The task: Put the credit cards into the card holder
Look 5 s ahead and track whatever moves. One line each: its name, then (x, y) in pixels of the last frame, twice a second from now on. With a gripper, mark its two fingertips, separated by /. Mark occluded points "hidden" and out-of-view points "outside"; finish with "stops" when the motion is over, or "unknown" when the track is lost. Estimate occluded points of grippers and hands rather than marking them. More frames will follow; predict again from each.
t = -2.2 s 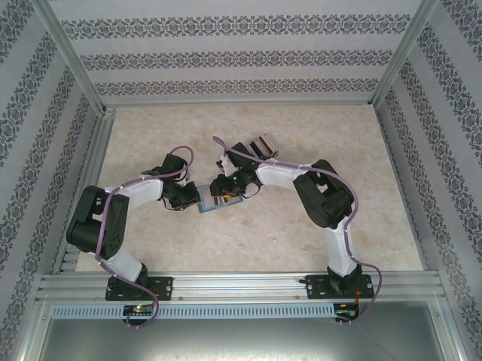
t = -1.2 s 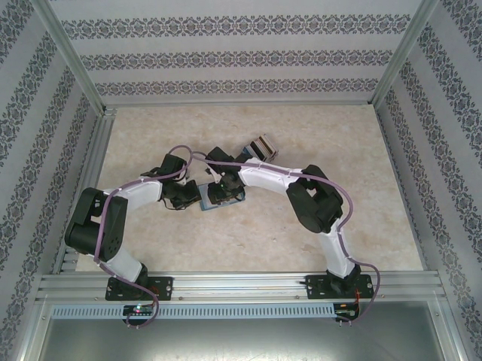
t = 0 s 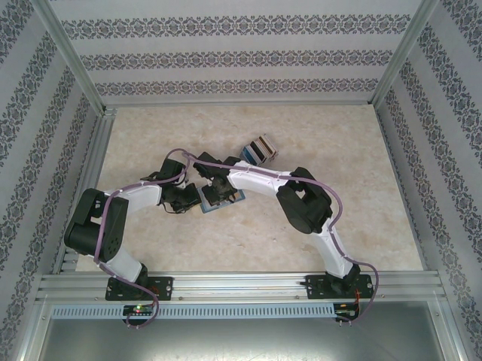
robot's left gripper: (199, 203)/(200, 203) (196, 201)/(201, 197) (195, 196)/(201, 192) (199, 194)/(205, 189) (200, 196)/(206, 191) (202, 195)/(208, 190) (205, 193)/(210, 189) (210, 187)/(211, 187) (206, 188)/(207, 188) (214, 185)/(218, 184) (216, 188)/(221, 186)
robot's right gripper: (216, 199)/(217, 198) (215, 198)/(216, 198) (215, 196)/(216, 196) (217, 196)/(217, 196) (218, 194)/(218, 194) (218, 196)/(219, 196) (219, 195)/(219, 195) (219, 195)/(219, 195) (229, 190)/(233, 191) (230, 197)/(235, 199) (229, 198)/(234, 199)

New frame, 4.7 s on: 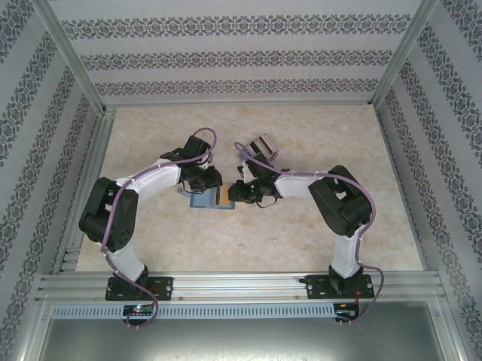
robot's left gripper: (215, 186)/(220, 185) (217, 188)/(222, 186) (227, 190)/(234, 188) (233, 186)/(240, 184) (237, 191)/(244, 189) (243, 177)/(251, 174) (247, 172)/(255, 169) stops
robot's right gripper: (229, 198)/(234, 199) (229, 198)/(234, 199) (238, 195)/(245, 196) (265, 175)/(273, 178) (277, 150)/(286, 153) (275, 141)/(284, 143) (267, 146)/(276, 148) (260, 144)/(269, 146) (259, 144)/(268, 146) (261, 142)/(268, 143) (269, 143)/(270, 143)

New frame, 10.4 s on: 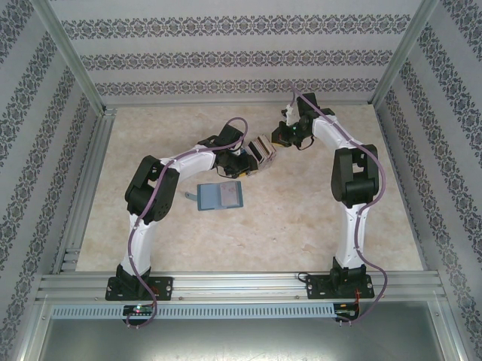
red credit card: (270, 144) (270, 143) (272, 139) (273, 134) (271, 129) (269, 125) (267, 121) (267, 119) (268, 121) (268, 130) (264, 152)
robot's left gripper: (247, 173)/(256, 170) (247, 173)/(256, 170) (247, 167)/(256, 164) (238, 159)/(247, 151) (250, 144)/(255, 132) (257, 127)/(259, 115) (263, 126)/(264, 114) (263, 120)/(263, 117) (262, 124)/(262, 124) (263, 127)/(263, 126) (243, 146)/(246, 140)
robot's right gripper: (271, 142)/(272, 143) (272, 141)/(272, 141) (276, 134)/(277, 134) (277, 131)/(278, 131) (277, 117)/(277, 117) (274, 112)/(274, 113) (270, 113)/(270, 113) (271, 112)/(271, 112) (274, 120)/(278, 124) (272, 125)/(273, 125) (271, 147)/(271, 147)

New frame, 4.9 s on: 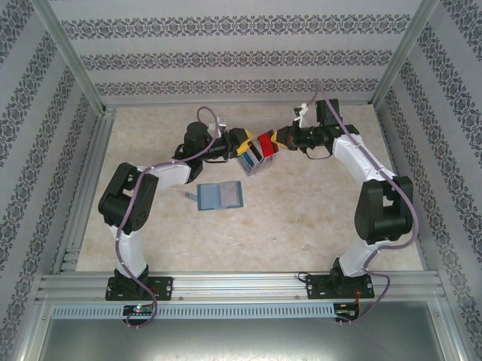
red credit card: (268, 144) (247, 183) (232, 191) (225, 194) (223, 193) (220, 193) (217, 193) stops
robot's left gripper: (250, 142)/(252, 136) (214, 167)/(221, 162) (197, 195)/(205, 191) (196, 203)/(203, 200) (197, 205)/(204, 201) (197, 205)/(203, 202) (198, 205)/(201, 203) stops
robot's right gripper: (272, 140)/(272, 140) (251, 179)/(251, 179) (231, 188)/(231, 188) (229, 189)/(229, 189) (225, 190)/(226, 190) (224, 189)/(225, 189) (222, 190)/(222, 190) (216, 189)/(219, 190) (221, 189)/(229, 190) (224, 190)/(225, 190) (221, 193)/(222, 193)

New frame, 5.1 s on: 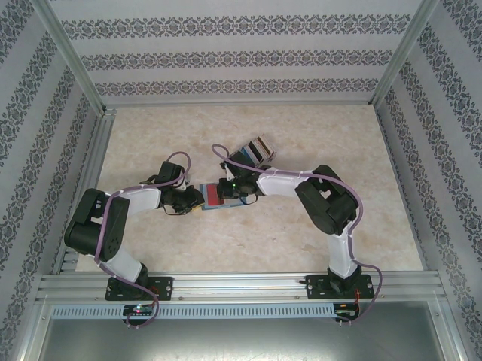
blue card holder: (224, 195) (223, 195) (223, 194) (223, 193) (223, 193) (221, 195) (216, 196) stops
robot's left gripper: (201, 204)/(204, 202) (201, 204)/(205, 202) (203, 179)/(208, 177) (208, 169)/(212, 166) (208, 174)/(212, 171) (203, 188)/(207, 186) (203, 206)/(208, 204) (214, 216)/(219, 214) (205, 206)/(210, 205) (204, 215)/(209, 213) (221, 210)/(226, 208)
robot's right gripper: (219, 194)/(221, 194) (217, 194)/(219, 194) (222, 192)/(226, 192) (235, 205)/(239, 205) (237, 211)/(242, 211) (238, 203)/(242, 203) (230, 189)/(235, 190) (219, 182)/(224, 182) (235, 163)/(241, 164) (272, 154)/(279, 155) (276, 155)/(284, 157)

